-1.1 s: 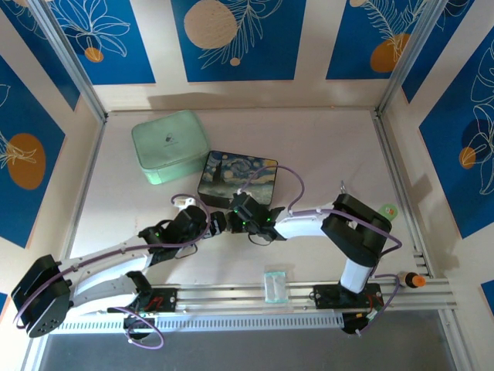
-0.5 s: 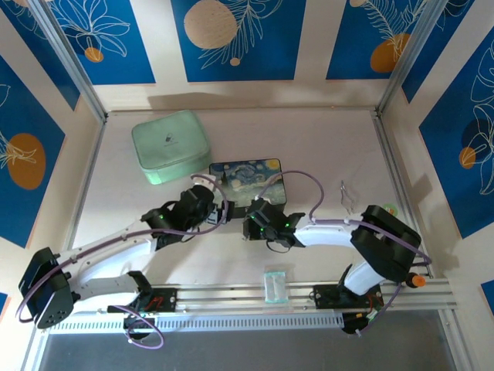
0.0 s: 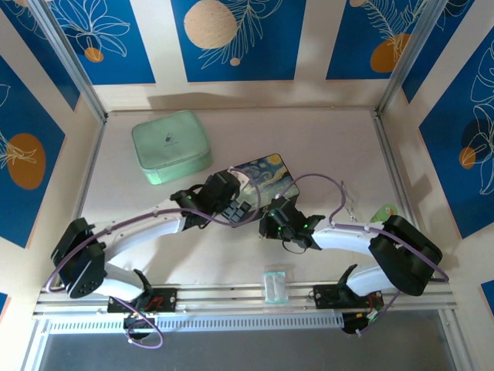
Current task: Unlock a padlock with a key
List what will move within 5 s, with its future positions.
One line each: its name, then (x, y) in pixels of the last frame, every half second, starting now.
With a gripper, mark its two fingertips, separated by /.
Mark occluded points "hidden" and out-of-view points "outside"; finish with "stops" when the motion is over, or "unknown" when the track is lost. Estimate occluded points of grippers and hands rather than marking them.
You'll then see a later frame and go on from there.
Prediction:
Starry Night tin box: (257, 186) (258, 187) (259, 184) (258, 181) (256, 179) (254, 177) (250, 178) (245, 177) (240, 175) stops
brass padlock with key: (265, 228) (269, 228) (269, 225) (273, 216) (278, 205) (284, 193) (278, 214) (279, 222) (281, 226) stops
left gripper: (238, 212)/(244, 216) (251, 220)/(258, 221) (239, 193)/(251, 216) (234, 182)/(247, 212) (232, 181)/(246, 211) (231, 180)/(244, 209) (224, 179)/(237, 209) (219, 173)/(229, 206) (213, 167)/(220, 203) (187, 172)/(204, 197) (155, 181)/(187, 190)
right gripper: (262, 231)/(265, 222) (267, 233)/(270, 223) (267, 229)/(271, 221) (270, 221)/(275, 212) (276, 209)/(282, 200) (283, 198)/(289, 189) (275, 217)/(281, 208) (277, 226)/(281, 217) (281, 232)/(284, 223) (288, 216)/(303, 210) (297, 195)/(326, 192)

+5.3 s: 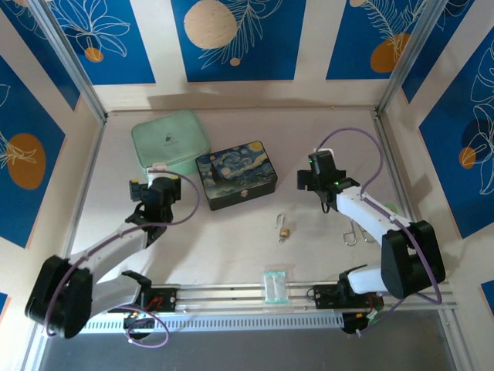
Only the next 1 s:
right gripper: (302, 182)/(340, 181) (307, 181)/(345, 183) (312, 180)/(350, 184)

